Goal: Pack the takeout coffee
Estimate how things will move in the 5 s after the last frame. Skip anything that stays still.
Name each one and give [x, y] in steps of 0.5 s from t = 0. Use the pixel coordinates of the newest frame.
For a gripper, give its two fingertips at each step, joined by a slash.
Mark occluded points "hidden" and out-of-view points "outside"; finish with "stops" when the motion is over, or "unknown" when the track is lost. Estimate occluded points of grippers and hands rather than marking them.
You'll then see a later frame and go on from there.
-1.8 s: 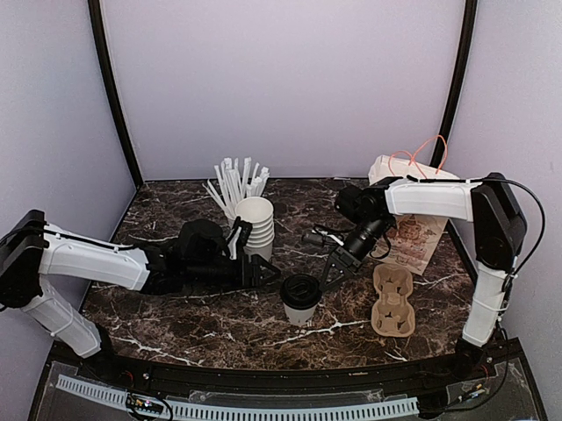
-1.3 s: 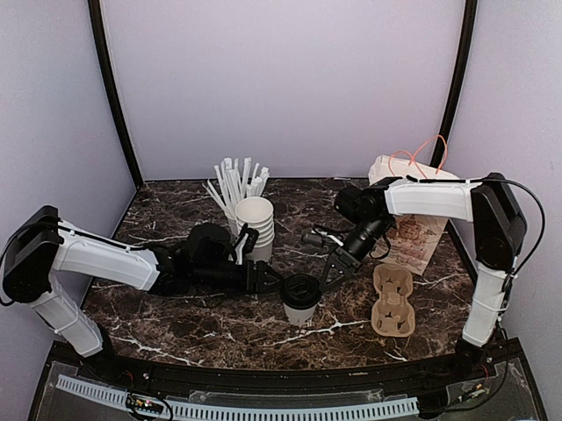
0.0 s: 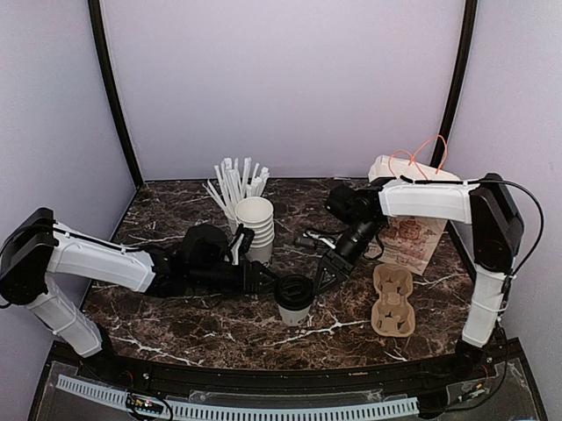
white coffee cup with black lid: [294, 299] [294, 299] [294, 299] [290, 297] [289, 296] [289, 296] [288, 294] [287, 291] stops
robot's left gripper: [265, 284]/[278, 281] [254, 273]/[269, 271] [269, 277]/[285, 276] [270, 279]/[284, 277] [269, 278]/[282, 276] [269, 279]/[282, 277] [269, 279]/[282, 277] [268, 277]/[282, 275] [269, 245]/[286, 245] [268, 247]/[292, 266] [274, 265]/[298, 287]
robot's right gripper: [316, 293]/[321, 287] [320, 291]/[325, 281] [315, 313]/[321, 300] [308, 304]/[316, 293] [306, 302]/[315, 292] [305, 298]/[315, 289] [306, 300]/[320, 292] [307, 294]/[321, 285] [312, 252]/[326, 232] [331, 221]/[343, 195] [343, 230]/[354, 203]

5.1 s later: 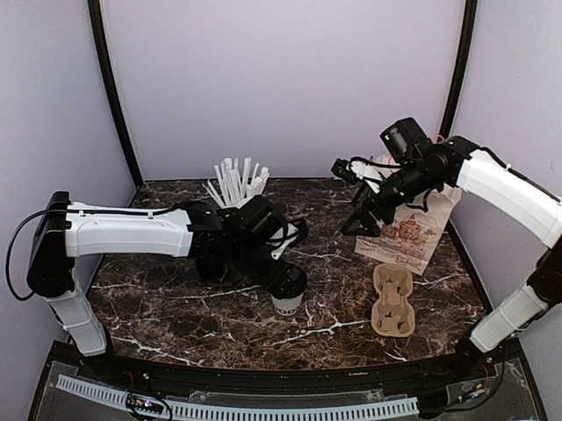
white coffee cup with black lid: [287, 289] [280, 284] [241, 276] [175, 281] [170, 278] stops
paper bag with orange handles: [407, 213] [407, 213] [407, 213] [407, 213] [407, 213] [407, 213] [407, 213] [407, 212] [385, 193] [360, 219] [345, 241]
robot's left gripper: [275, 267]/[299, 288] [276, 267]/[299, 286] [218, 251]/[245, 264] [153, 266]/[183, 268] [149, 264]/[182, 265] [143, 243]/[177, 244] [188, 221]/[209, 222] [199, 227]/[218, 230] [198, 227]/[217, 232] [192, 221]/[212, 226] [192, 222]/[213, 226]
robot's right gripper: [343, 232]/[353, 205] [343, 232]/[353, 205] [341, 233]/[351, 206] [339, 232]/[347, 206] [340, 236]/[349, 210] [371, 166]/[386, 148] [433, 154]/[454, 148] [425, 172]/[433, 169] [408, 158]/[409, 157] [375, 170]/[375, 168] [355, 200]/[355, 199]

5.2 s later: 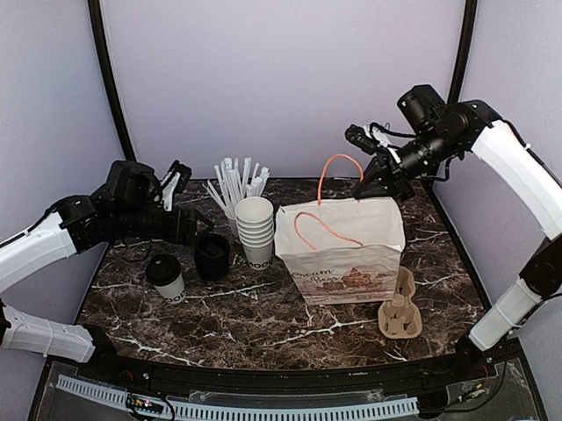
paper bag with orange handles: [341, 249] [338, 246] [337, 242] [340, 238] stops
brown cardboard cup carrier: [398, 302] [398, 302] [398, 302] [399, 302] [399, 302] [399, 301] [407, 279] [407, 279] [407, 278] [405, 253] [404, 249]
robot's left gripper: [192, 222]/[213, 226] [193, 223]/[214, 227] [193, 225]/[213, 229] [193, 226]/[214, 230] [197, 220]/[219, 225] [197, 220]/[219, 225] [197, 220]/[219, 226] [193, 220]/[216, 225] [203, 224]/[225, 230] [199, 224]/[222, 230] [198, 224]/[220, 229]
robot's right gripper: [354, 196]/[354, 195] [340, 191]/[340, 191] [336, 197]/[335, 186] [376, 171]/[382, 154] [421, 256]/[434, 248] [408, 276]/[422, 266] [408, 230]/[423, 218] [408, 230]/[425, 218] [411, 264]/[426, 256] [398, 232]/[412, 225] [402, 221]/[416, 216]

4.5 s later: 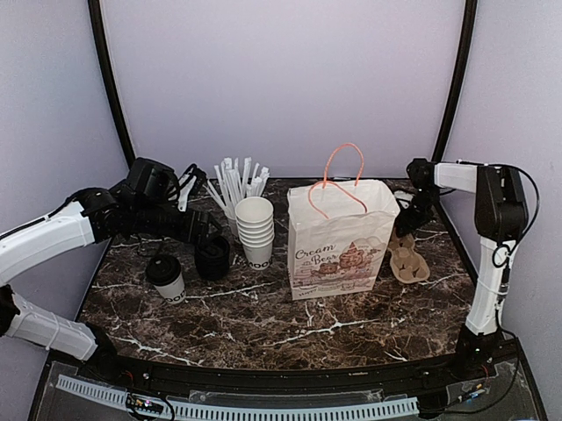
brown cardboard cup carrier: [405, 253] [404, 249] [403, 245] [403, 245] [404, 245] [408, 239] [417, 197] [418, 215] [417, 253] [419, 252] [417, 257]
robot's left gripper: [199, 224]/[222, 230] [197, 223]/[220, 229] [203, 225]/[225, 230] [201, 222]/[223, 227] [198, 224]/[221, 228] [198, 225]/[221, 229] [213, 195]/[233, 198] [260, 160]/[278, 163] [260, 176]/[278, 181] [244, 185]/[263, 190] [235, 188]/[255, 194]
robot's right gripper: [399, 235]/[412, 228] [402, 222]/[416, 216] [398, 244]/[411, 240] [396, 246]/[408, 242] [396, 246]/[408, 241] [402, 241]/[411, 237] [413, 196]/[422, 191] [422, 178]/[430, 171] [424, 225]/[437, 212] [432, 228]/[441, 218] [427, 254]/[436, 242]

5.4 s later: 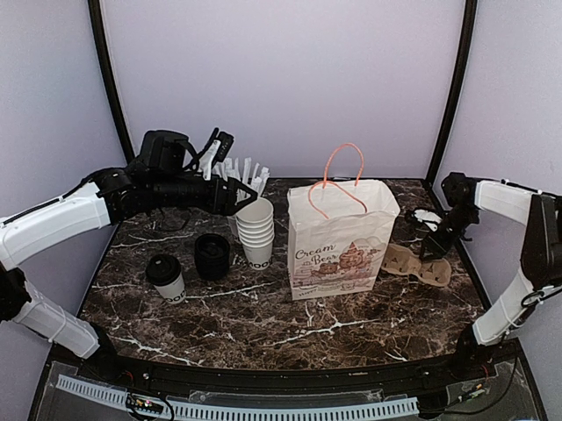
brown cardboard cup carrier: [415, 266] [415, 266] [415, 264] [415, 263] [416, 263] [420, 237] [418, 204] [390, 187] hidden hidden hidden
robot's left gripper: [237, 191]/[256, 196] [236, 196]/[256, 202] [236, 196]/[255, 202] [235, 196]/[255, 202] [235, 198]/[255, 203] [235, 202]/[254, 208] [245, 194]/[262, 201] [281, 194]/[298, 203] [281, 181]/[300, 189] [263, 183]/[284, 192] [253, 186]/[275, 195]
robot's right gripper: [421, 258]/[428, 249] [411, 264]/[418, 254] [409, 266]/[416, 255] [408, 267]/[413, 256] [410, 265]/[414, 258] [412, 256]/[418, 251] [416, 193]/[423, 188] [395, 133]/[400, 123] [383, 133]/[388, 124] [394, 192]/[406, 182] [376, 227]/[386, 217]

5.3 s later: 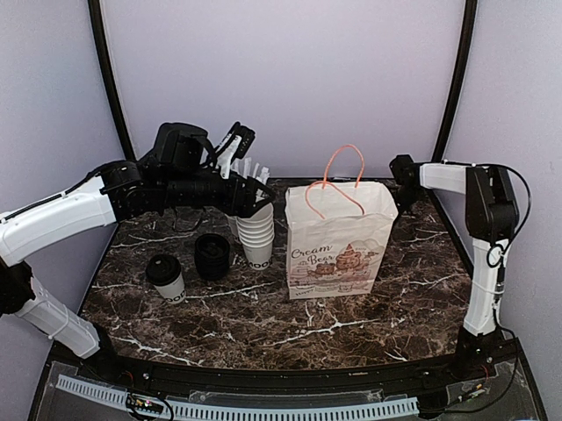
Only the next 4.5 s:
brown cardboard cup carrier: hidden hidden [383, 207] [400, 169] [387, 205] [409, 290] [412, 308] [413, 310] [420, 273] [418, 258]
robot's left gripper: [252, 187]/[274, 196] [252, 187]/[274, 196] [254, 184]/[276, 194] [293, 169]/[312, 179] [359, 160]/[376, 169] [376, 167]/[391, 175] [335, 166]/[352, 180] [301, 186]/[321, 202] [279, 186]/[300, 201] [272, 187]/[295, 203]
robot's right gripper: [370, 231]/[378, 221] [370, 229]/[373, 225] [414, 212]/[417, 211] [429, 179]/[430, 178] [424, 173]/[424, 172] [424, 180]/[426, 177] [430, 269]/[438, 260] [423, 294]/[433, 284] [409, 256]/[414, 253] [412, 228]/[425, 221]

